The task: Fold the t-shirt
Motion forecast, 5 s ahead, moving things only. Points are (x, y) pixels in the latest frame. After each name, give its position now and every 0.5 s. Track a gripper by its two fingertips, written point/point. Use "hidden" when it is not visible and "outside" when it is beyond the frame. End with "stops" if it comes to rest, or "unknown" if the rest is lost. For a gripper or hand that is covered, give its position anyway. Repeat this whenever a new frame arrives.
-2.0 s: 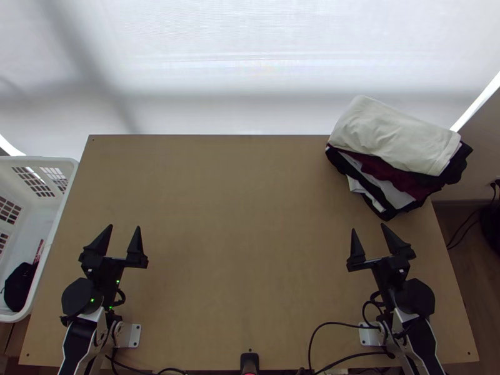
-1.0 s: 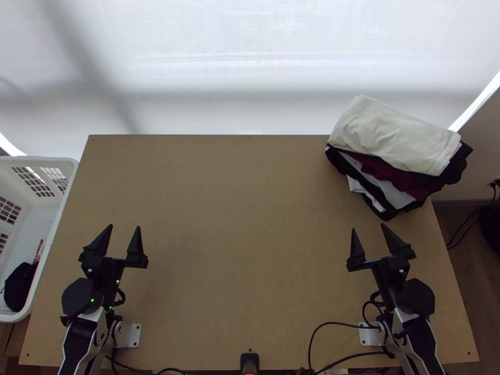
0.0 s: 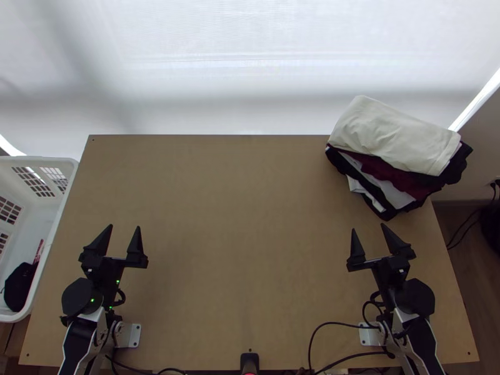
black t-shirt: (20, 286) (20, 286) (20, 286) (20, 286) (20, 286) (20, 286) (20, 286) (20, 279) (19, 270) (21, 244) (27, 196)
robot's left gripper: (127, 225)/(127, 225) (127, 225)/(127, 225) (112, 223)/(112, 223) (46, 234)/(46, 234) outside outside outside (21, 270)/(21, 270) (37, 280)/(37, 280) (6, 221)/(6, 221) outside

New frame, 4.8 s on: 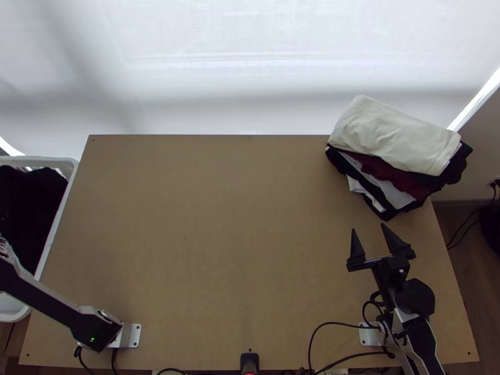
black t-shirt: (25, 215) (30, 168) (86, 180) (141, 193) (181, 210) (199, 222) stops
robot's left gripper: outside (0, 131)/(0, 131) (102, 123)/(102, 123) (198, 197)/(198, 197) (254, 224)/(254, 224) (281, 234)/(281, 234) (216, 186)/(216, 186) (136, 182)/(136, 182) (118, 190)/(118, 190) (104, 180)/(104, 180) (103, 189)/(103, 189)
robot's right gripper: (368, 225)/(368, 225) (368, 225)/(368, 225) (368, 225)/(368, 225) (368, 225)/(368, 225) (368, 225)/(368, 225) (368, 225)/(368, 225) (368, 225)/(368, 225) (368, 225)/(368, 225) (368, 225)/(368, 225) (368, 225)/(368, 225) (355, 229)/(355, 229)

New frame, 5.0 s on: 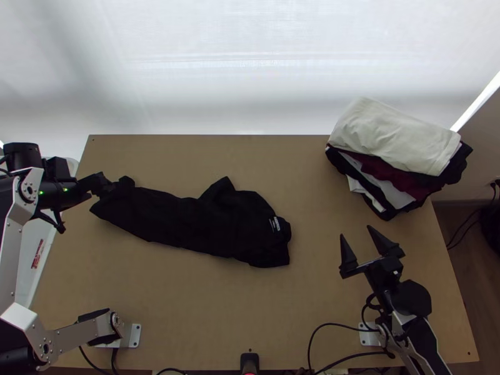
black t-shirt: (199, 222) (199, 222) (199, 222) (199, 222) (199, 222) (199, 222) (199, 222) (202, 221) (211, 219) (212, 219) (212, 201)
robot's left gripper: (103, 189)/(103, 189) (101, 190)/(101, 190) (103, 187)/(103, 187) (102, 186)/(102, 186) (102, 189)/(102, 189) (97, 189)/(97, 189) (94, 188)/(94, 188) (111, 195)/(111, 195) (129, 182)/(129, 182) (142, 188)/(142, 188) (127, 172)/(127, 172)
robot's right gripper: (355, 229)/(355, 229) (336, 238)/(336, 238) (310, 217)/(310, 217) (260, 193)/(260, 193) (233, 187)/(233, 187) (230, 196)/(230, 196) (234, 202)/(234, 202) (244, 195)/(244, 195) (247, 193)/(247, 193) (248, 194)/(248, 194) (258, 182)/(258, 182)

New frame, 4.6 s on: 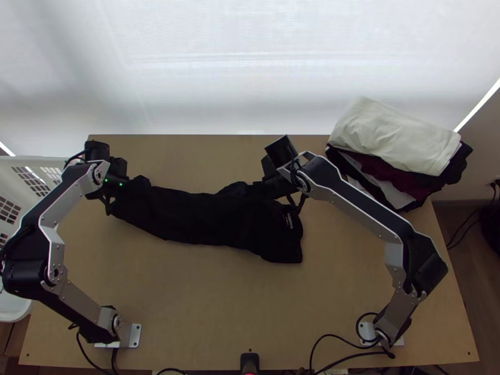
black t-shirt: (212, 219) (211, 197) (210, 175) (210, 162) (215, 184) (219, 207) (221, 215) stops
robot's left gripper: (140, 190)/(140, 190) (121, 154)/(121, 154) (86, 95)/(86, 95) (77, 155)/(103, 141) (103, 214)/(130, 206) (124, 222)/(149, 220) (126, 223)/(151, 221) (123, 216)/(149, 214) stops
robot's right gripper: (249, 194)/(249, 194) (264, 174)/(264, 174) (300, 111)/(300, 111) (307, 150)/(307, 150) (298, 227)/(298, 227) (294, 257)/(294, 257) (293, 243)/(293, 243) (299, 205)/(299, 205) (295, 212)/(295, 212) (277, 217)/(277, 217) (247, 235)/(247, 235)

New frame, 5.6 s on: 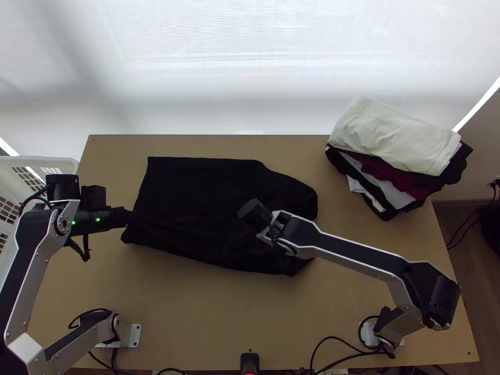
black t-shirt: (220, 215) (220, 215) (220, 215) (220, 215) (220, 215) (219, 212) (217, 203) (218, 196) (222, 202) (226, 207) (229, 211)
robot's left gripper: (122, 216)/(148, 213) (122, 215)/(148, 212) (122, 216)/(148, 212) (121, 216)/(146, 212) (120, 216)/(146, 212) (119, 213)/(145, 209) (106, 197)/(132, 189) (77, 160)/(103, 148) (27, 118)/(31, 114) (72, 178)/(94, 162) (123, 237)/(148, 234)
robot's right gripper: (233, 242)/(233, 242) (273, 228)/(273, 228) (281, 240)/(281, 240) (286, 235)/(286, 235) (284, 236)/(284, 236) (287, 237)/(287, 237) (288, 181)/(288, 181) (300, 130)/(300, 130) (328, 82)/(328, 82) (332, 134)/(332, 134) (328, 162)/(328, 162)

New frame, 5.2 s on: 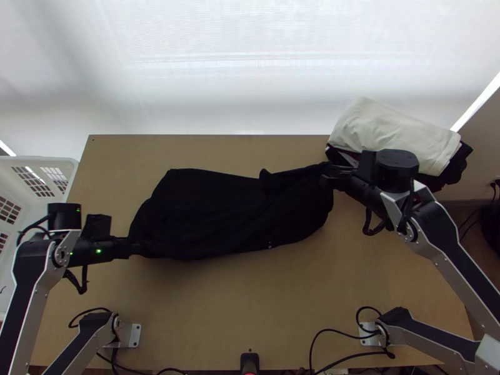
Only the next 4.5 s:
black t-shirt: (230, 213) (227, 216) (223, 219) (223, 220) (223, 220) (223, 220) (223, 220) (223, 210) (223, 199) (221, 153)
robot's left gripper: (141, 244)/(145, 245) (150, 250)/(173, 252) (150, 250)/(150, 250) (148, 233)/(148, 233) (150, 236)/(150, 236) (152, 239)/(152, 239) (156, 242)/(156, 242) (160, 240)/(160, 240) (129, 190)/(129, 190) (112, 155)/(112, 155)
robot's right gripper: (326, 163)/(326, 163) (319, 167)/(319, 167) (316, 169)/(316, 169) (314, 170)/(314, 170) (313, 170)/(313, 170) (312, 170)/(312, 170) (311, 170)/(311, 170) (311, 170)/(311, 170) (320, 151)/(320, 151) (342, 109)/(342, 109)

